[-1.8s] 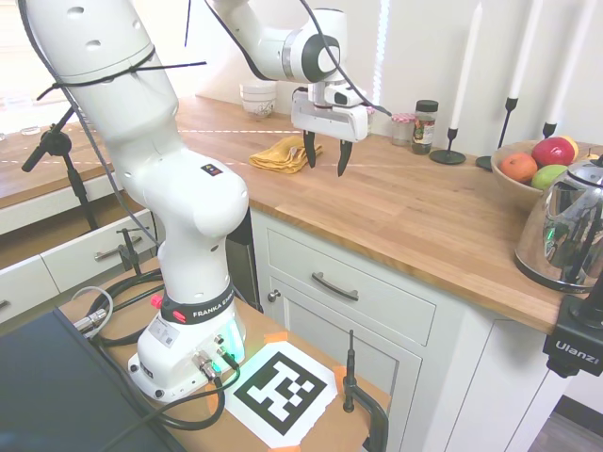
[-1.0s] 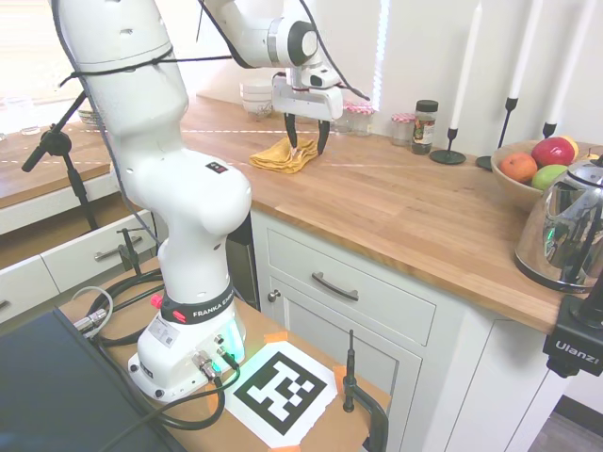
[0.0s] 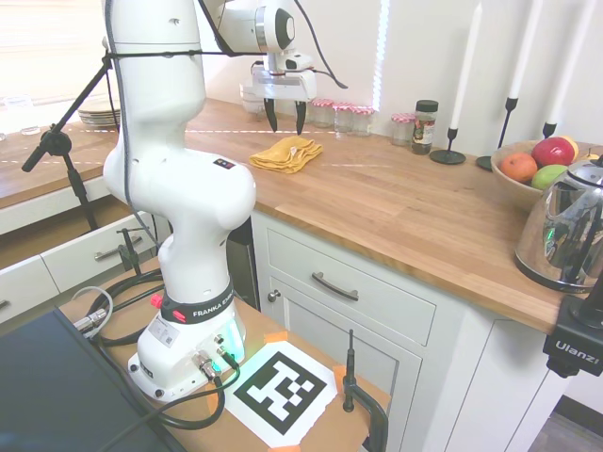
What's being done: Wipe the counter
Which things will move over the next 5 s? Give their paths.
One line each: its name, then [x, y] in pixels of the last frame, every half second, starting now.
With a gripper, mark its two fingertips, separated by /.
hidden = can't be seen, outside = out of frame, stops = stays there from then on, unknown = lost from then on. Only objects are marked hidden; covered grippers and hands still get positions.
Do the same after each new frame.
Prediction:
yellow cloth: [286, 154] [286, 154] [286, 154] [286, 154] [286, 154] [286, 154] [286, 154] [286, 154] [308, 160] [334, 167] [363, 176]
gripper: [300, 130]/[278, 127] [297, 133]/[276, 132] [297, 145]/[276, 145] [296, 147]/[276, 147] [296, 146]/[275, 146] [290, 147]/[278, 147] [287, 147]/[284, 147] [286, 147]/[286, 147] [304, 150]/[304, 150] [334, 156]/[334, 156] [361, 164]/[360, 164]

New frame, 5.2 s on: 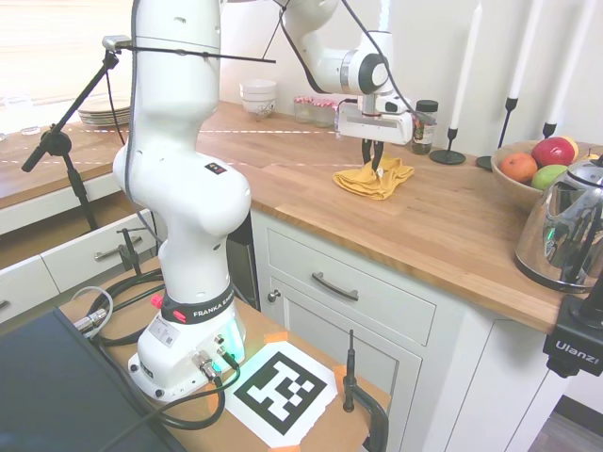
yellow cloth: [374, 179] [420, 197] [433, 202] [419, 196] [397, 188] [361, 176] [328, 166] [305, 159] [293, 155] [290, 154] [288, 155]
gripper: [376, 169]/[375, 169] [418, 185]/[417, 184] [431, 188]/[430, 188] [424, 185]/[423, 184] [400, 178]/[399, 177] [368, 168]/[367, 168] [328, 159]/[327, 159] [301, 151]/[300, 151] [290, 148]/[289, 148] [288, 148]/[287, 148] [291, 148]/[284, 148]

